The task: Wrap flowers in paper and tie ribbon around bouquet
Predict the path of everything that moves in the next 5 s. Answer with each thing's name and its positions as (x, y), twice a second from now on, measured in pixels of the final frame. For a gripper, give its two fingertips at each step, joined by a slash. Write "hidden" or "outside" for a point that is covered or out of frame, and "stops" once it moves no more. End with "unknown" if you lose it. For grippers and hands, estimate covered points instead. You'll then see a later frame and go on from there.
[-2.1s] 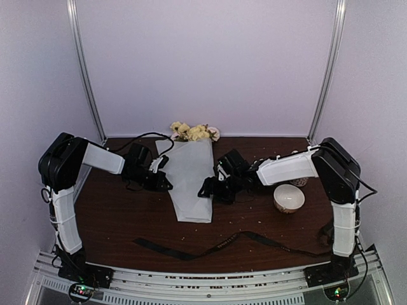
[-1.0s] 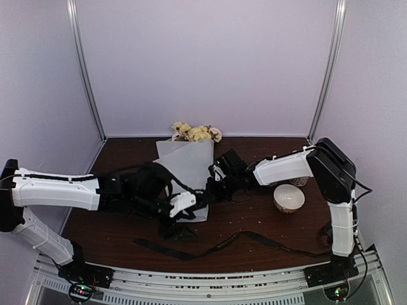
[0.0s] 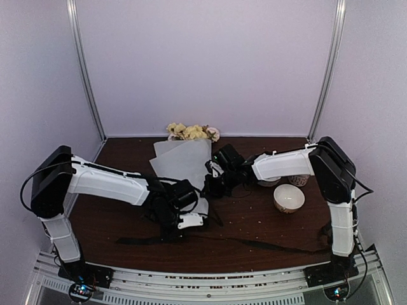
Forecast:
black ribbon with gold lettering: (240, 241) (234, 237) (228, 233) (221, 217) (214, 201) (210, 200) (220, 202) (221, 203) (221, 202) (218, 198) (193, 170)
robot's left gripper: (180, 240)/(180, 240) (166, 233)/(166, 233) (148, 195)/(148, 195) (131, 170)/(131, 170) (89, 152)/(89, 152) (141, 128)/(141, 128) (181, 183)/(181, 183) (181, 184)/(181, 184) (181, 184)/(181, 184) (179, 184)/(179, 184) (175, 186)/(175, 186)
robot's right gripper: (201, 196)/(201, 196) (199, 194)/(200, 195) (199, 193)/(200, 193) (199, 193)/(200, 193) (197, 195)/(198, 195) (197, 201)/(197, 201) (195, 201)/(202, 202) (232, 195)/(249, 189) (247, 214)/(257, 206) (240, 202)/(241, 202) (181, 134)/(181, 135)

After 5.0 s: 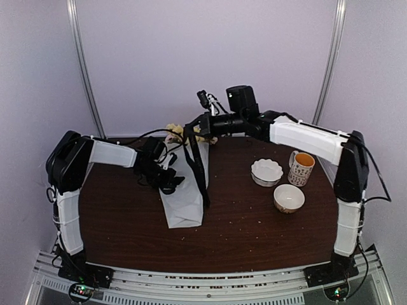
black ribbon with gold lettering: (193, 169) (195, 190) (193, 188) (193, 188) (188, 182) (185, 180) (183, 180) (182, 179) (185, 180) stops
robot's left gripper: (175, 186)/(175, 186) (168, 183)/(168, 183) (168, 184)/(168, 184) (168, 185)/(168, 185) (167, 186)/(167, 186) (159, 178)/(159, 178) (160, 169)/(160, 169) (184, 153)/(184, 153) (182, 159)/(182, 159) (182, 169)/(182, 169) (184, 168)/(184, 168)
robot's right gripper: (184, 132)/(184, 132) (175, 170)/(182, 173) (206, 176)/(216, 175) (206, 201)/(215, 199) (204, 186)/(205, 186) (168, 158)/(168, 159) (167, 164)/(168, 165) (166, 169)/(173, 173) (179, 162)/(185, 166) (181, 168)/(187, 171) (178, 172)/(183, 175)

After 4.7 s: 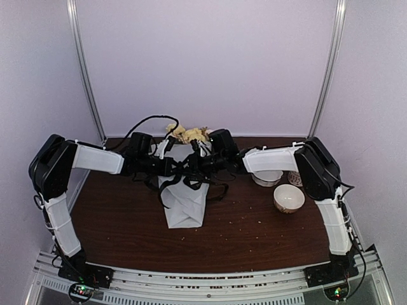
robot's left gripper: (183, 170)/(183, 170) (187, 165)/(187, 165) (187, 163)/(187, 163) (186, 169)/(186, 169) (172, 162)/(179, 165) (187, 169)/(193, 172) (185, 174)/(191, 180) (193, 182)/(193, 183) (181, 173)/(181, 173) (177, 167)/(177, 167) (175, 172)/(177, 173)
robot's right gripper: (177, 169)/(183, 173) (182, 177)/(187, 178) (178, 171)/(184, 173) (183, 176)/(183, 176) (190, 183)/(190, 183) (190, 190)/(190, 190) (189, 189)/(189, 189) (189, 191)/(189, 192) (191, 188)/(191, 188) (189, 180)/(190, 180) (187, 193)/(187, 193)

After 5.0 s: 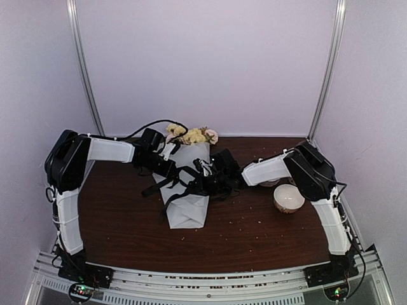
black ribbon with gold lettering: (185, 188) (185, 188) (185, 188) (185, 188) (183, 183) (179, 176) (178, 173) (177, 181) (177, 183) (177, 182) (178, 179)
robot's left gripper: (176, 172)/(177, 173) (176, 169)/(176, 169) (174, 168)/(180, 172) (182, 173)/(185, 175) (151, 164)/(151, 164) (134, 162)/(134, 162) (134, 172)/(134, 172) (150, 158)/(163, 169) (167, 176)/(172, 186) (164, 169)/(169, 180) (166, 178)/(166, 178)
robot's right gripper: (187, 192)/(187, 192) (186, 193)/(187, 193) (187, 194)/(187, 194) (185, 192)/(186, 192) (191, 179)/(191, 179) (193, 160)/(193, 160) (192, 148)/(193, 148) (188, 170)/(188, 170) (191, 172)/(191, 172) (191, 172)/(191, 172) (190, 159)/(190, 160)

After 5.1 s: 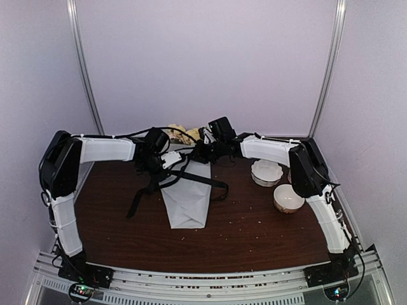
black ribbon with gold lettering: (179, 178) (180, 176) (180, 176) (180, 175) (180, 175) (181, 173) (180, 176) (178, 186) (177, 194) stops
robot's left gripper: (165, 176)/(165, 176) (165, 169)/(165, 169) (166, 168)/(166, 168) (172, 167)/(172, 167) (174, 159)/(174, 159) (173, 159)/(173, 159) (176, 161)/(176, 161) (176, 168)/(176, 168) (170, 183)/(170, 183) stops
robot's right gripper: (190, 157)/(191, 157) (194, 162)/(201, 164) (196, 169)/(200, 170) (186, 179)/(187, 179) (185, 192)/(186, 193) (199, 163)/(205, 165) (184, 180)/(189, 180) (181, 202)/(183, 203) (186, 196)/(189, 198) (190, 177)/(194, 178) (177, 198)/(185, 196)

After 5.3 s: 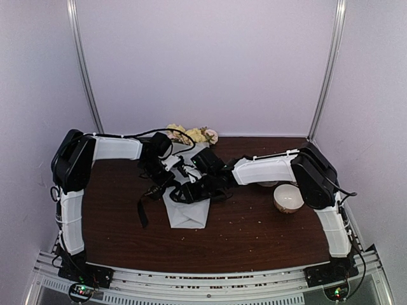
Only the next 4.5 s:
black ribbon with gold lettering: (178, 194) (178, 195) (178, 195) (178, 194) (180, 190) (181, 186) (182, 185) (175, 177) (188, 187) (201, 199)
robot's left gripper: (169, 186)/(169, 186) (168, 185)/(168, 185) (154, 161)/(168, 170) (132, 202)/(146, 208) (143, 200)/(143, 200) (135, 192)/(135, 192) (140, 187)/(140, 187) (98, 183)/(98, 183) (74, 199)/(74, 199) (72, 206)/(72, 206)
robot's right gripper: (177, 201)/(185, 199) (179, 210)/(179, 210) (178, 197)/(179, 197) (176, 195)/(177, 195) (176, 194)/(176, 194) (189, 172)/(189, 172) (180, 169)/(180, 169) (235, 160)/(236, 161) (300, 173)/(301, 173) (322, 191)/(322, 192)

